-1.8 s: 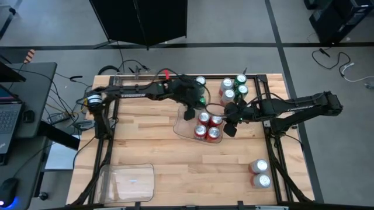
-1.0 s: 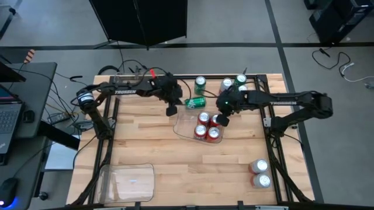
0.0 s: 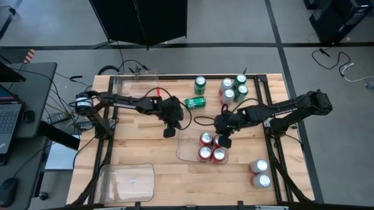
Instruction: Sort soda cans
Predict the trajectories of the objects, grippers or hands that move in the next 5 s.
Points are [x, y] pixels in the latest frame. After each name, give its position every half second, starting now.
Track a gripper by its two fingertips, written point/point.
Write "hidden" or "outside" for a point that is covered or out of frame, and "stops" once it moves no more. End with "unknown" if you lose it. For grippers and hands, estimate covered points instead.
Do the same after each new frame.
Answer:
green soda can: [195, 103] [195, 103] [195, 103] [197, 103] [198, 104] [189, 106] [181, 107] [179, 108] [180, 109] [182, 113] [182, 117]
robot's left gripper: [181, 127]/[181, 127] [177, 111]/[177, 111] [169, 108]/[169, 108] [168, 109]/[168, 109] [168, 110]/[168, 110] [168, 108]/[168, 108] [167, 105]/[167, 105] [167, 104]/[167, 104] [167, 104]/[167, 104] [167, 106]/[167, 106] [165, 107]/[165, 107]
robot's right gripper: [216, 133]/[216, 133] [208, 119]/[209, 116] [189, 108]/[190, 100] [189, 111]/[188, 100] [193, 113]/[192, 103] [184, 107]/[186, 97] [175, 108]/[178, 99] [174, 111]/[177, 101] [174, 113]/[179, 101] [178, 116]/[181, 106] [175, 118]/[178, 108]

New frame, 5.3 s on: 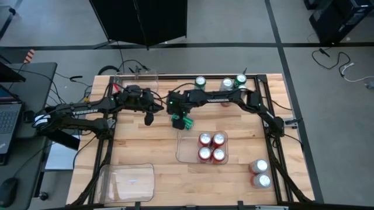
green soda can: [182, 121] [181, 115] [182, 108] [188, 102] [193, 100] [195, 99] [194, 103] [187, 107] [186, 110] [185, 107] [184, 98]
robot's left gripper: [164, 108]/[164, 108] [165, 107]/[165, 107] [164, 101]/[164, 101] stops
robot's right gripper: [175, 124]/[177, 114] [174, 118]/[176, 110] [177, 95]/[177, 94] [178, 104]/[182, 98] [176, 110]/[181, 100] [183, 97]/[190, 89] [180, 107]/[185, 99] [178, 104]/[185, 95] [177, 110]/[184, 102] [176, 110]/[181, 103] [175, 100]/[178, 90]

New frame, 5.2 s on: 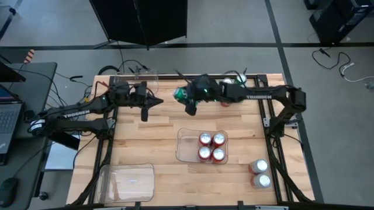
green soda can: [184, 95] [183, 101] [182, 106] [181, 110] [182, 110] [182, 110] [182, 110] [171, 102] [148, 88] [133, 81] [130, 80]
robot's left gripper: [163, 101]/[163, 101] [164, 101]/[164, 101] [171, 98]/[173, 105] [169, 99]/[174, 108] [170, 103]/[176, 112] [173, 104]/[178, 110] [174, 103]/[178, 109] [168, 96]/[173, 102] [140, 83]/[148, 87] [125, 74]/[133, 77] [124, 76]/[132, 78]
robot's right gripper: [178, 101]/[181, 90] [175, 108]/[179, 97] [175, 111]/[178, 99] [175, 113]/[177, 102] [175, 113]/[177, 102] [175, 113]/[177, 102] [174, 114]/[178, 101] [177, 108]/[182, 94] [182, 102]/[189, 88] [185, 100]/[187, 94] [182, 101]/[182, 101]

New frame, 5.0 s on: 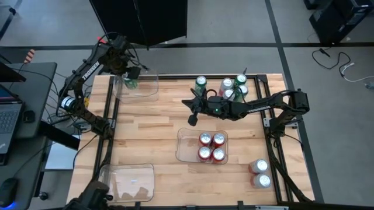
robot's left gripper: [124, 76]/[132, 78] [129, 77]/[138, 79] [130, 76]/[138, 78] [124, 74]/[136, 79] [128, 67]/[139, 74] [148, 57]/[158, 65] [158, 66]/[166, 76] [155, 77]/[162, 86] [154, 79]/[161, 88] stops
robot's right gripper: [182, 101]/[182, 101] [182, 102]/[182, 102] [182, 103]/[182, 103] [182, 103]/[182, 103] [185, 97]/[187, 95] [196, 86]/[202, 79] [196, 86]/[204, 78] [196, 85]/[202, 78] [197, 82]/[204, 75] [197, 83]/[204, 76] [196, 84]/[201, 79]

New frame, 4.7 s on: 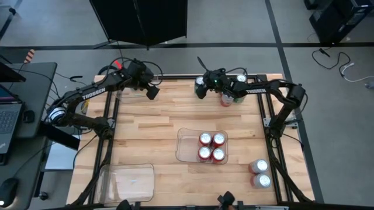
green soda can: [133, 82] hidden hidden hidden hidden [154, 88] stops
clear plastic tray: [137, 86] [137, 86] [141, 87] [150, 90] [155, 91] [158, 93] stops
green soda can: [200, 86] [198, 89] [198, 90] [198, 90] [191, 84] [182, 77] [172, 85] [174, 88] stops
robot's left gripper: [152, 81]/[160, 90] [149, 80]/[157, 88] [153, 82]/[160, 88] [167, 88]/[172, 94] [175, 90]/[180, 97] [162, 75]/[167, 81] [150, 75]/[154, 79] [150, 78]/[154, 82] stops
robot's right gripper: [196, 85]/[203, 78] [195, 86]/[200, 81] [195, 89]/[199, 83] [195, 88]/[199, 82] [196, 83]/[201, 77] [180, 75]/[184, 68] [168, 82]/[172, 75] [170, 85]/[173, 79] [169, 86]/[174, 78] [180, 79]/[185, 69] [217, 82]/[218, 82]

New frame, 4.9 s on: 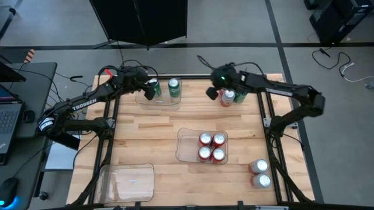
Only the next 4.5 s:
green soda can: [241, 94] [241, 94] [241, 94] [240, 93] [238, 91] [227, 85] [198, 96] [181, 114] [178, 116] [177, 116]
robot's left gripper: [152, 78]/[156, 82] [153, 78]/[157, 83] [153, 78]/[157, 83] [154, 78]/[157, 83] [154, 79]/[157, 83] [154, 80]/[157, 84] [155, 81]/[158, 84] [155, 82]/[158, 86] [157, 86]/[159, 89] [158, 87]/[160, 90]
robot's right gripper: [210, 80]/[211, 80] [230, 91]/[237, 88] [234, 93]/[248, 88] [235, 94]/[248, 89] [237, 91]/[246, 87] [229, 83]/[238, 78] [193, 99]/[199, 90] [179, 117]/[183, 107] [176, 118]/[179, 108] [174, 120]/[178, 108]

